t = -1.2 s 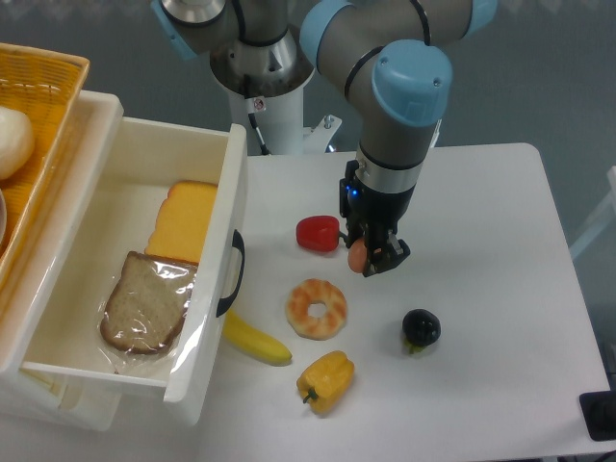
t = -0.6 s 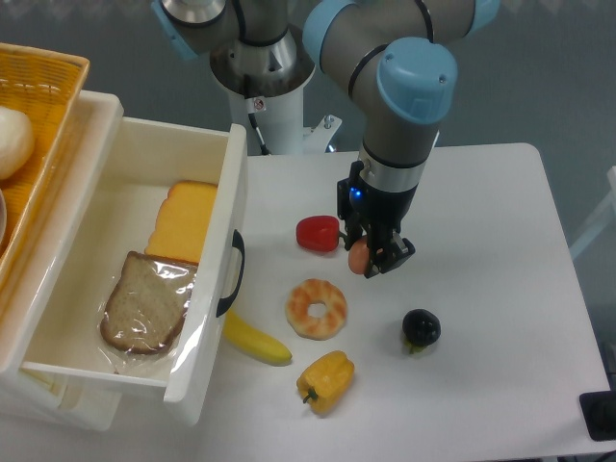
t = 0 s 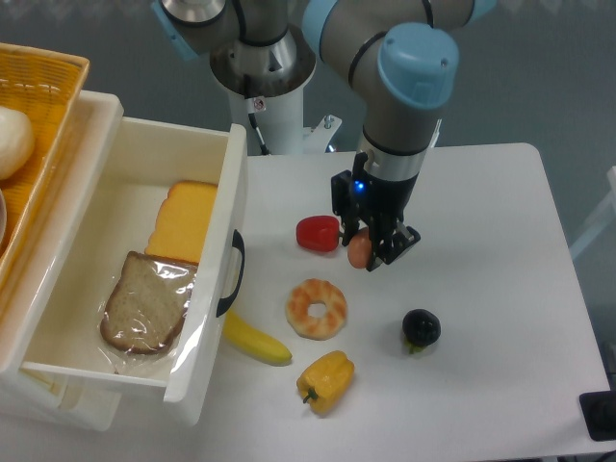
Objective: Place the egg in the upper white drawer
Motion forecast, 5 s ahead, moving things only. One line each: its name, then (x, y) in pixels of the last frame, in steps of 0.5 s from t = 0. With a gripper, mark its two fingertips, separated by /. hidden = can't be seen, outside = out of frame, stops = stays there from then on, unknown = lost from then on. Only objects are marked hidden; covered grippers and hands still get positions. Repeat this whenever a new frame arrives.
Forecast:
brown egg: (361, 249) (346, 220) (293, 207) (234, 214) (177, 227) (149, 240) (132, 248) (128, 250) (123, 250) (119, 251) (117, 254)
gripper: (362, 261)/(359, 258) (350, 233)/(346, 231) (290, 219)/(285, 216) (233, 226)/(228, 223) (177, 239)/(172, 236) (144, 251)/(140, 247) (131, 260)/(127, 256) (129, 261)/(124, 254) (126, 261)/(119, 252) (123, 264)/(114, 252) (121, 267)/(108, 248)

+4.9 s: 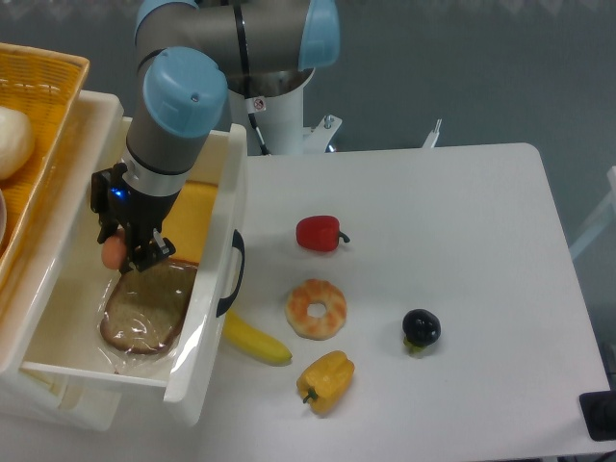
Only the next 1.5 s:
brown egg: (115, 251) (124, 264) (131, 264) (157, 281)
gripper: (120, 265)/(109, 250) (124, 270)/(106, 246) (129, 274)/(105, 241) (151, 274)/(116, 226)

